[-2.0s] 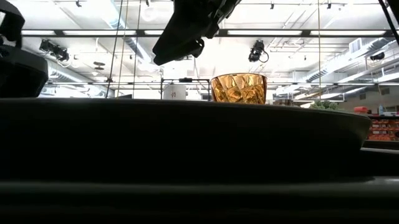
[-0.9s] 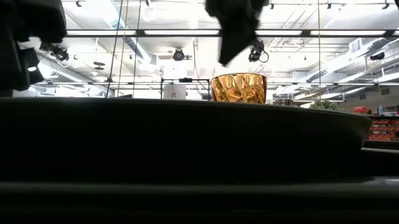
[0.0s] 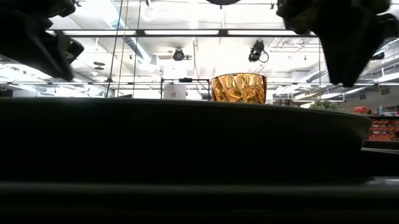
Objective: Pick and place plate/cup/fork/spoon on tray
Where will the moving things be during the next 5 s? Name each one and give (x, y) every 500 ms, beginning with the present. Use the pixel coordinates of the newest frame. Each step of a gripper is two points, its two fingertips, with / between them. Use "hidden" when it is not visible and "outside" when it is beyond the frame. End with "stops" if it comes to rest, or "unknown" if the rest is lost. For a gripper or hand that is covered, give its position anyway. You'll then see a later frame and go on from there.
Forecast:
fork with wooden handle: hidden hidden hidden hidden hidden hidden hidden (337, 39) (257, 5) hidden hidden
left gripper: (67, 81)/(73, 78) (77, 77)/(83, 73) (85, 72)/(92, 69) (88, 69)/(94, 65) (90, 67)/(95, 63) (90, 67)/(95, 63) (90, 66)/(95, 62) (94, 57)/(99, 53) (79, 44)/(84, 42) (62, 49)/(68, 49) (62, 49)/(68, 49)
right gripper: (334, 84)/(348, 86) (340, 106)/(359, 108) (346, 133)/(368, 134) (349, 149)/(371, 149) (354, 156)/(373, 156) (364, 154)/(373, 154) (366, 130)/(373, 132) (315, 45)/(321, 48) (223, 9)/(232, 13) outside (118, 0)/(125, 0)

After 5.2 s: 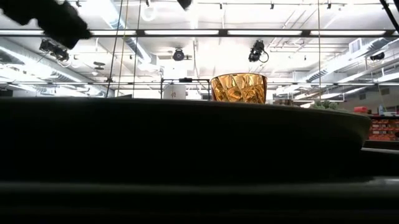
dark round plate: (171, 139) (171, 139) (171, 139) (171, 139) (171, 139) (171, 139) (171, 139) (171, 139) (171, 139) (171, 139) (185, 141)
left gripper: (66, 48)/(72, 48) (60, 83)/(67, 79) (34, 102)/(43, 101) (4, 128)/(23, 128) (6, 131)/(28, 128) (6, 131)/(28, 128) (8, 132)/(32, 129) (11, 134)/(36, 131) (14, 134)/(41, 131) (9, 136)/(41, 133) (6, 139)/(41, 136)
right gripper: (118, 0)/(125, 0) (115, 5)/(122, 13) (132, 43)/(141, 52) (130, 36)/(140, 46) (114, 11)/(125, 24) (114, 2)/(123, 12) (113, 0)/(122, 4) (112, 0)/(122, 0) stops

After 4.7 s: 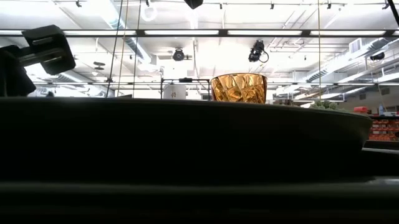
dark round plate: (171, 139) (193, 142) stops
dark tray: (199, 189) (204, 195) stops
left gripper: (6, 137)/(41, 134) (6, 140)/(41, 137) (6, 133)/(38, 129) (12, 134)/(41, 131) (14, 138)/(44, 135) (10, 140)/(42, 137) (11, 136)/(41, 132) (22, 124)/(41, 121) (49, 87)/(62, 85) (22, 6)/(34, 9) (10, 22)/(22, 27)
right gripper: (112, 0)/(122, 0) (112, 0)/(122, 0) (112, 0)/(122, 0) outside outside outside outside outside outside (103, 0)/(113, 0) (87, 22)/(101, 29)

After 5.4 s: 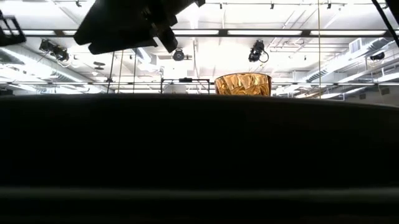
gold faceted cup: (243, 106) (241, 106) (231, 105) stops
dark round plate: (196, 142) (190, 142) (162, 142) (156, 143) stops
dark tray: (204, 195) (202, 197) (198, 202) stops
left gripper: (0, 34)/(12, 42) (5, 80)/(20, 78) (16, 124)/(31, 124) (22, 143)/(41, 143) (24, 149)/(47, 149) (20, 142)/(47, 142) (11, 126)/(32, 126) (4, 120)/(23, 120) (6, 131)/(31, 128) (9, 140)/(34, 137) (12, 146)/(37, 143)
right gripper: (75, 40)/(91, 52) (94, 56)/(106, 63) (107, 69)/(112, 74) (105, 64)/(110, 70) (137, 59)/(145, 66) (137, 56)/(147, 63) (134, 53)/(143, 60) (135, 52)/(145, 60) (131, 47)/(140, 55) (132, 40)/(142, 48) (135, 34)/(145, 43)

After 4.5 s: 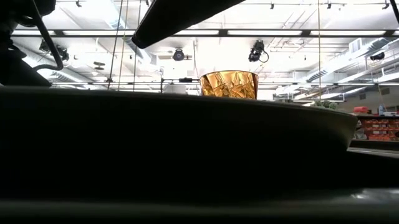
dark round plate: (156, 143) (156, 143) (156, 143) (161, 144) (167, 144) stops
left gripper: (9, 140)/(34, 137) (12, 146)/(37, 143) (15, 149)/(40, 146) (20, 150)/(44, 147) (26, 152)/(48, 149) (31, 152)/(53, 149) (34, 149)/(56, 149) (37, 137)/(62, 137) (31, 124)/(56, 124) (41, 131)/(65, 131) (47, 137)/(72, 137)
right gripper: (132, 40)/(142, 48) (135, 34)/(145, 43) (135, 31)/(146, 40) (137, 26)/(147, 36) (138, 21)/(149, 32) (158, 37)/(168, 47) outside (265, 11)/(269, 16) (358, 1)/(363, 5) outside outside

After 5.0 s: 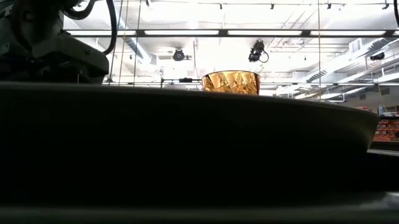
left gripper: (47, 137)/(72, 137) (48, 131)/(72, 131) (49, 125)/(72, 125) (75, 114)/(94, 114) (136, 77)/(148, 77) (155, 32)/(163, 31) (117, 14)/(123, 14) outside outside outside outside
right gripper: outside outside outside (371, 47)/(377, 52) (339, 66)/(342, 71) (316, 82)/(318, 87) (304, 79)/(305, 84) stops

